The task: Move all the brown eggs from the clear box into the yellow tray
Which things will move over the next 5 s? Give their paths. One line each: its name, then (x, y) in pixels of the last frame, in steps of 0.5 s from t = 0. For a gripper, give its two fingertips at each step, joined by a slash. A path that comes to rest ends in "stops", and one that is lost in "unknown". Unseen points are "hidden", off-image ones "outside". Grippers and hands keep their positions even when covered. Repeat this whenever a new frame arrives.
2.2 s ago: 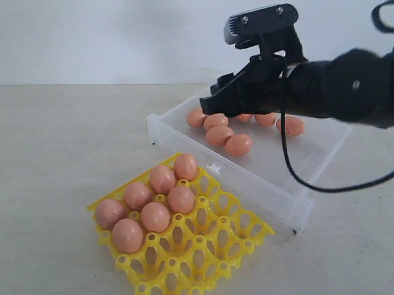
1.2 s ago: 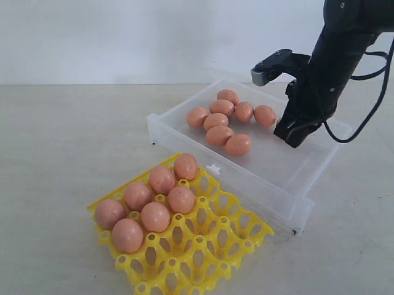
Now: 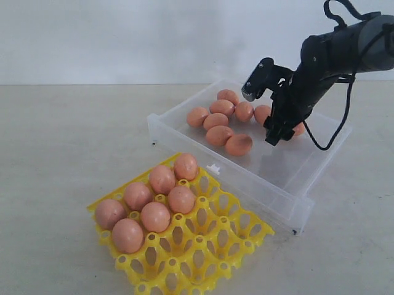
brown egg: (291, 127) (291, 128) (293, 130) hidden hidden hidden hidden (279, 86) (214, 100) (213, 155) (208, 165)
robot's right gripper: (272, 137)/(285, 113) (271, 138)/(287, 116) (270, 136)/(288, 118) (289, 142)/(305, 130) (287, 137)/(301, 127) (282, 124)/(299, 116) (258, 88)/(276, 87) (289, 91)/(315, 89) (183, 144)/(202, 136) (196, 164)/(214, 152) (196, 189)/(213, 177)

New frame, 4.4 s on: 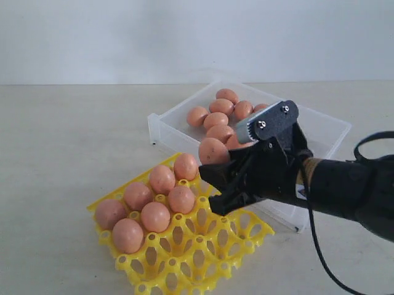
brown egg: (214, 153) (209, 163) (205, 173) (201, 183) (200, 183) stops
robot's right gripper: (204, 173)/(222, 160) (196, 184)/(213, 172) (196, 194)/(212, 182) (193, 194)/(212, 180) (189, 180)/(209, 168) (210, 160)/(217, 157) (212, 184)/(212, 184) (197, 177)/(197, 177) (226, 100)/(226, 100) (245, 132)/(245, 131) (239, 144)/(236, 122)

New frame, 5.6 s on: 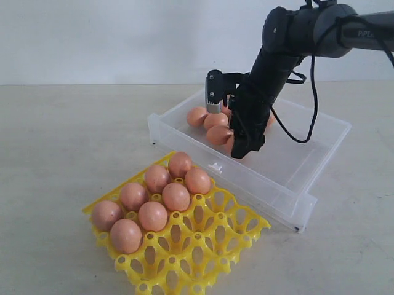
brown egg: (238, 144) hidden hidden hidden hidden (277, 97) hidden hidden hidden hidden (190, 67)
robot's right gripper: (235, 155)/(233, 130) (233, 159)/(233, 141) (228, 147)/(235, 131) (226, 115)/(240, 104) (234, 75)/(258, 72) (232, 78)/(257, 77) outside outside (167, 72)/(192, 60) outside (170, 50)/(197, 50)

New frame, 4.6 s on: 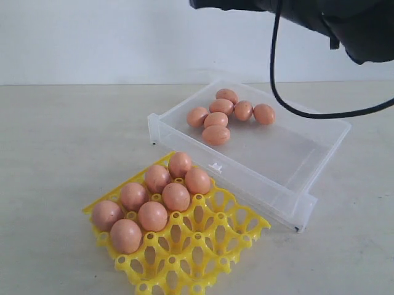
brown egg: hidden (190, 67) (43, 66) (66, 162) (128, 224) (130, 243) (127, 235) (125, 230) hidden (140, 247) (140, 247)
robot's right gripper: outside (166, 47)/(193, 48) (9, 61)/(48, 54) (47, 168)/(67, 159) (94, 265)/(108, 239) (115, 259)/(130, 234) (109, 243)/(126, 221) (100, 241)/(116, 217) (97, 247)/(120, 212) (120, 160)/(123, 157) (273, 90)/(274, 89)

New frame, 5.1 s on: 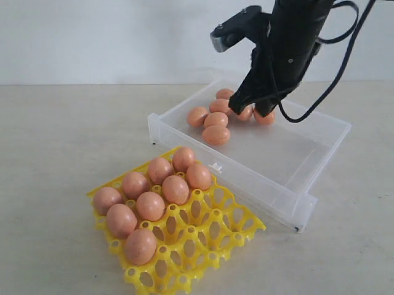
brown egg: (216, 135) (216, 135) (216, 134) (215, 131) (213, 119) (214, 86) hidden hidden hidden (150, 200) (157, 204)
robot's right gripper: (259, 111)/(259, 111) (226, 124)/(229, 99) (216, 137)/(216, 113) (212, 146)/(214, 127) (207, 138)/(215, 123) (195, 67)/(214, 59) (306, 56)/(334, 65) outside (152, 163)/(163, 161) (147, 211)/(167, 197) (148, 220)/(165, 202)

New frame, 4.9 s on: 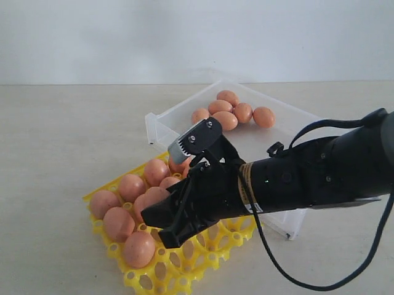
brown egg: (157, 202) (159, 211) (161, 217) (166, 229) stops
robot's right gripper: (147, 217)/(164, 199) (148, 225)/(165, 209) (147, 221)/(166, 205) (147, 221)/(166, 205) (175, 23)/(175, 22) (261, 119)/(261, 119) (245, 107)/(267, 95) (246, 115)/(266, 104) (251, 109)/(272, 100) (253, 117)/(275, 110) (245, 128)/(265, 121)

